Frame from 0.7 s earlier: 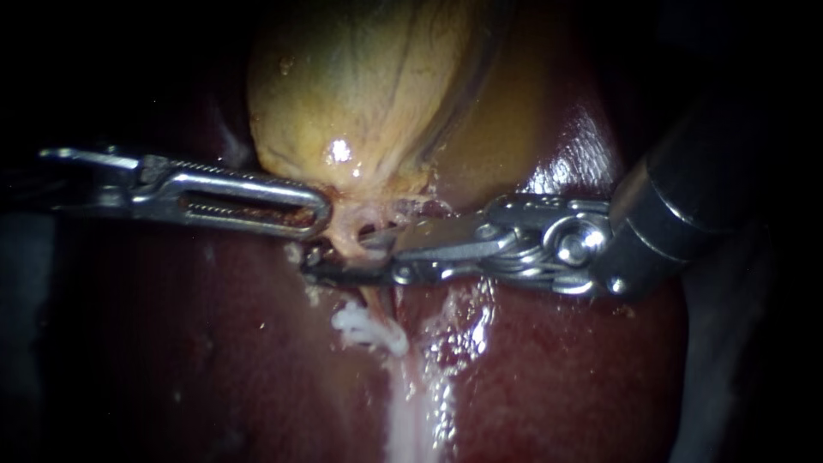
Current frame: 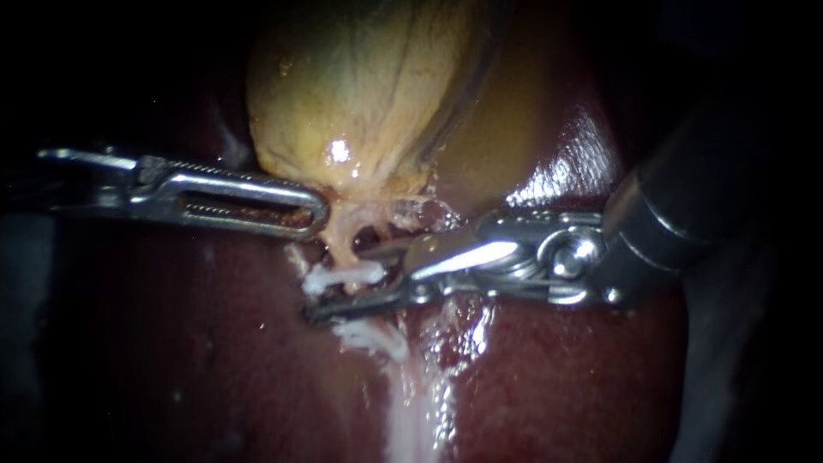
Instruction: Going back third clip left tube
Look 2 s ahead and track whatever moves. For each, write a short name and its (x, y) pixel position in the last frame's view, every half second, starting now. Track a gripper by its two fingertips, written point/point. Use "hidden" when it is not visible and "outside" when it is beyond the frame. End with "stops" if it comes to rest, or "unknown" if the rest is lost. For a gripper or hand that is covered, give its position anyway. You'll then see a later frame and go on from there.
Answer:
white surgical clip: (343, 275) (342, 274) (347, 275) (364, 277) (380, 279)
pale pink tube (duct): (350, 270) (349, 269) (355, 270) (372, 273) (389, 277)
left gripper: (325, 216)/(324, 206) (324, 215)/(323, 205) (333, 215)/(333, 208) (359, 217)/(357, 215) (385, 218)/(381, 223)
right gripper: (316, 253)/(305, 315) (380, 241)/(372, 317) (431, 231)/(426, 316) (464, 224)/(460, 311) (497, 216)/(494, 306)

